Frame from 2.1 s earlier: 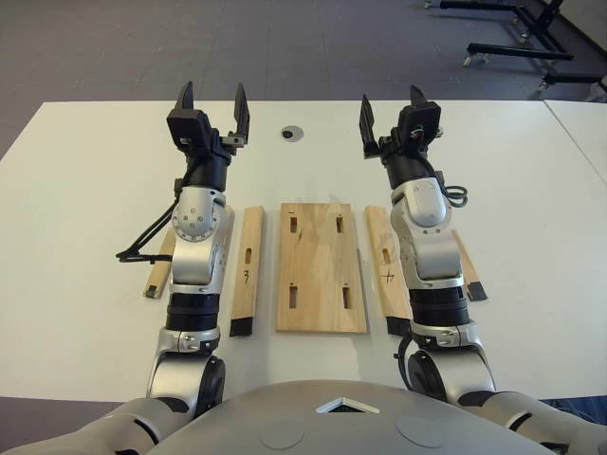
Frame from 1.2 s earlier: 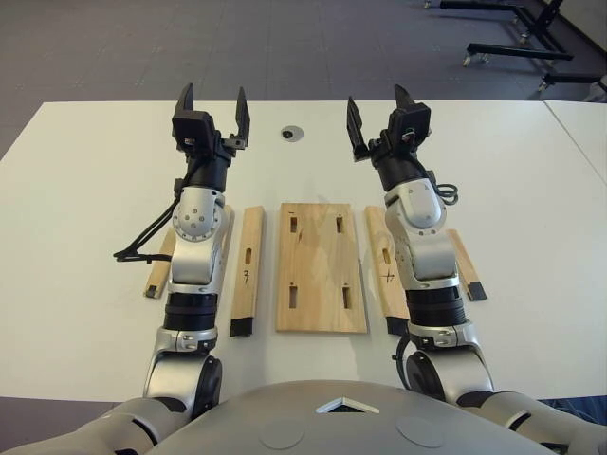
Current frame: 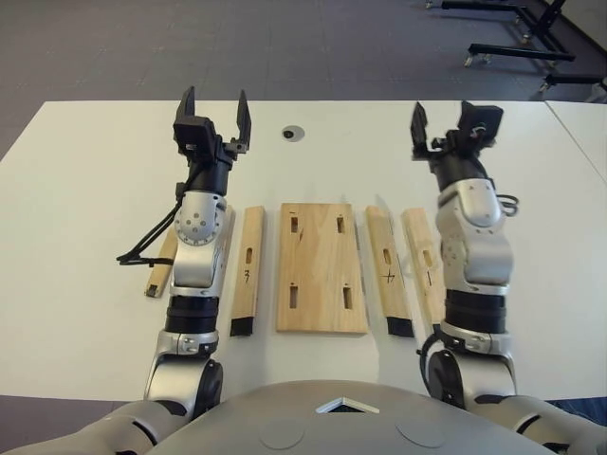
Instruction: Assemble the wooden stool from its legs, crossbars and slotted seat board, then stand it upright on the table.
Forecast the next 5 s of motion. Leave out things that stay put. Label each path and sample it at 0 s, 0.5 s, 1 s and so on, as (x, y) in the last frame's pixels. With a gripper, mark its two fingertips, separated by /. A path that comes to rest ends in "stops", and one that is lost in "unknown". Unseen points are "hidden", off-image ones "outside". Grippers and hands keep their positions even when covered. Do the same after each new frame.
short wooden crossbar: hidden (463, 264) (463, 264) (461, 262) (441, 146) (354, 97) (297, 124) (290, 131) (287, 133) (280, 134) (270, 133)
left gripper: (193, 86)/(243, 89) (147, 111)/(203, 110) (144, 115)/(201, 112) (149, 111)/(206, 109) (205, 107)/(248, 108) (268, 104)/(289, 100) (295, 102)/(307, 92) (297, 104)/(307, 95) (293, 107)/(300, 100) (284, 105)/(290, 99) (272, 102)/(277, 96)
right gripper: (417, 101)/(464, 100) (435, 203)/(475, 198) (447, 254)/(481, 251) (450, 264)/(473, 263) (430, 157)/(453, 150) (349, 118)/(370, 102) (297, 146)/(314, 127) (290, 153)/(307, 134) (287, 154)/(304, 136) (292, 162)/(313, 137) (300, 177)/(332, 138)

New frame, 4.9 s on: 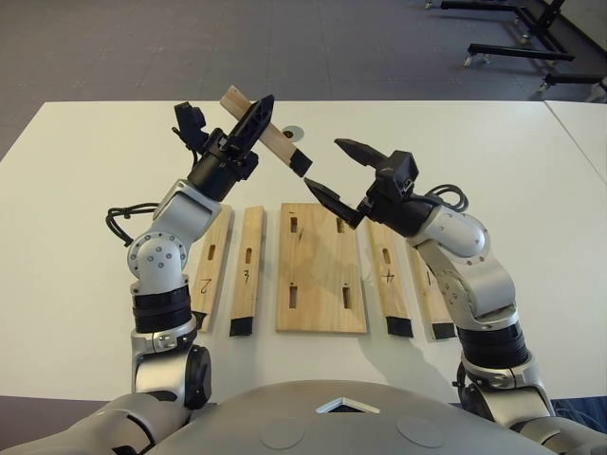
short wooden crossbar: (267, 132) (282, 137) (285, 134) (250, 121) (193, 174) (190, 211) (185, 232) (187, 232) (189, 232) stops
left gripper: (268, 100)/(273, 95) (285, 107)/(290, 101) (285, 105)/(292, 100) (250, 96)/(257, 90) (196, 148)/(205, 150) (192, 187)/(200, 189) (185, 209)/(193, 210) (187, 209)/(195, 210) (188, 211)/(196, 211) (187, 211)/(195, 211) (193, 210)/(201, 210)
right gripper: (304, 178)/(335, 140) (284, 174)/(322, 131) (297, 156)/(339, 113) (329, 151)/(371, 112) (380, 94)/(420, 84) (368, 105)/(409, 95) (358, 119)/(397, 105) (353, 126)/(391, 110) (360, 127)/(397, 111) (360, 126)/(398, 111) (360, 122)/(398, 106)

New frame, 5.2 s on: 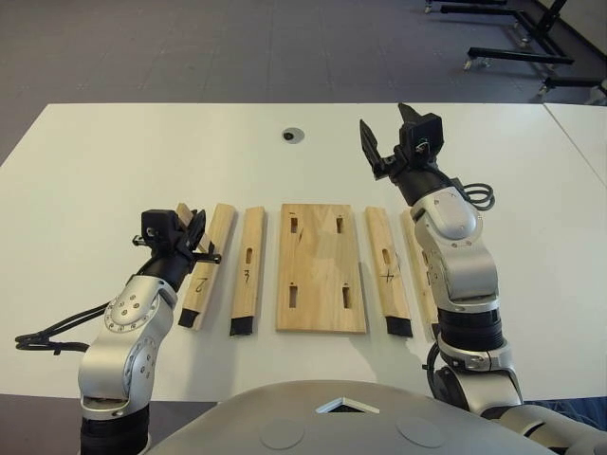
short wooden crossbar: (194, 229) (196, 229) (202, 228) (204, 229) (203, 231) (202, 232) (202, 233) (202, 233) (202, 233) (185, 242) (161, 253)
wooden leg marked 2: (207, 266) (207, 266) (207, 266) (207, 266) (207, 266) (207, 266) (207, 266) (207, 266) (207, 266) (169, 265) (119, 264)
short wooden crossbar: hidden hidden hidden hidden hidden hidden hidden hidden (164, 263) (138, 264) (103, 266)
left gripper: (195, 209)/(204, 209) (190, 220)/(210, 220) (187, 201)/(212, 205) (193, 183)/(218, 190) (205, 172)/(229, 181) (217, 161)/(240, 171) (224, 156)/(247, 168) (220, 155)/(243, 164) (206, 133)/(230, 140) (211, 161)/(233, 168) (216, 218)/(235, 223)
right gripper: (360, 119)/(398, 103) (363, 118)/(401, 102) (361, 118)/(399, 103) (353, 117)/(391, 103) (350, 115)/(388, 100) (346, 112)/(385, 97) (346, 109)/(386, 94) (348, 107)/(387, 92) (348, 106)/(387, 91) (347, 100)/(387, 86) (349, 96)/(389, 84)

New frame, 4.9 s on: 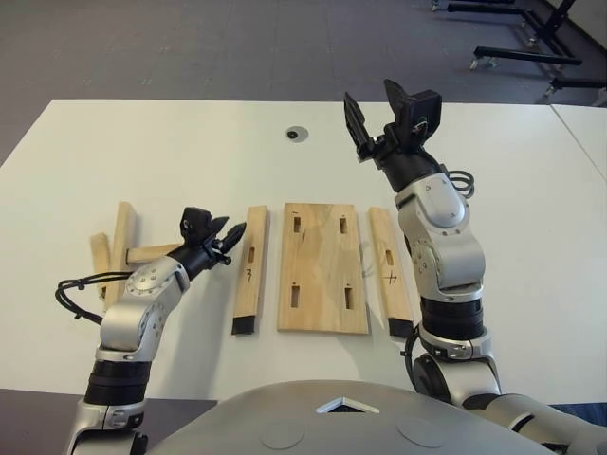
short wooden crossbar: (161, 253) (159, 253) (156, 253) (156, 253) (156, 253) (176, 230) (193, 213) (200, 215) (207, 216) (215, 151) (224, 43)
wooden leg marked 2: (120, 264) (116, 267) (113, 270) (113, 270) (114, 271) (129, 244) (148, 226) (160, 227) (167, 227) (194, 176) (235, 91)
short wooden crossbar: (103, 266) hidden hidden (91, 271) stops
left gripper: (229, 217)/(246, 223) (167, 221)/(190, 224) (114, 234)/(141, 234) (90, 279)/(119, 275) (103, 308)/(123, 304) (111, 272)/(130, 271) (132, 252)/(147, 253) (146, 259)/(168, 257) (155, 255)/(177, 252) (184, 211)/(200, 212) (223, 142)/(237, 151)
right gripper: (345, 92)/(385, 80) (364, 112)/(404, 102) (379, 130)/(420, 123) (383, 142)/(423, 135) (380, 139)/(420, 131) (377, 132)/(417, 123) (377, 125)/(417, 115) (375, 123)/(416, 112) (372, 123)/(413, 111) (378, 118)/(408, 107) (389, 108)/(404, 100)

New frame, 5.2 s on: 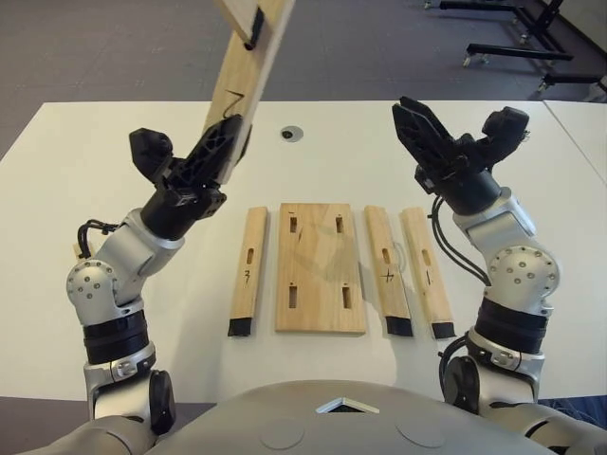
short wooden crossbar: (228, 0) (241, 54) (247, 60) (248, 64) (250, 68) (253, 73) (257, 77) (258, 80) (270, 67) (379, 13) (312, 130)
wooden leg marked 2: (251, 57) (303, 107) (317, 112) (318, 117) (320, 122) (324, 125) (329, 129) (331, 129) (341, 120) (425, 66) (377, 126)
left gripper: (238, 115)/(251, 126) (267, 160)/(282, 172) (272, 169)/(289, 179) (271, 172)/(288, 183) (270, 175)/(287, 188) (273, 180)/(290, 192) (277, 185)/(294, 196) (270, 179)/(297, 194) (253, 168)/(291, 198) (233, 160)/(247, 173) (202, 145)/(224, 137)
right gripper: (394, 104)/(402, 97) (396, 74)/(398, 88) (358, 88)/(346, 88) (345, 86)/(330, 84) (336, 83)/(318, 80) (339, 79)/(322, 75) (343, 75)/(326, 69) (343, 73)/(328, 67) (357, 62)/(340, 58) (471, 0)/(451, 0) (353, 117)/(360, 94)

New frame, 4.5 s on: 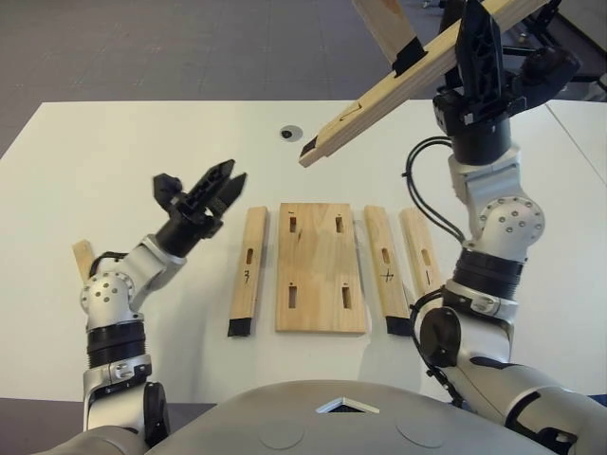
short wooden crossbar: (379, 13) (312, 130) (314, 149) (316, 169) (317, 170) (316, 180) (318, 181) (323, 175) stops
wooden leg marked 2: (425, 66) (377, 126) (375, 146) (373, 165) (375, 163) (372, 171) stops
left gripper: (233, 160)/(247, 173) (202, 145)/(224, 137) (218, 147)/(241, 146) (233, 149)/(258, 155) (237, 150)/(262, 157) (241, 151)/(265, 159) (244, 151)/(268, 159) (245, 151)/(269, 157) (243, 149)/(268, 155) (231, 154)/(257, 155) (137, 152)/(176, 148)
right gripper: (471, 0)/(451, 0) (353, 117)/(360, 94) (353, 137)/(359, 115) (354, 158)/(357, 136) (355, 159)/(357, 135) (353, 169)/(354, 146) (367, 149)/(371, 117) (393, 108)/(404, 63) (345, 69)/(363, 27) outside (409, 231)/(456, 227)

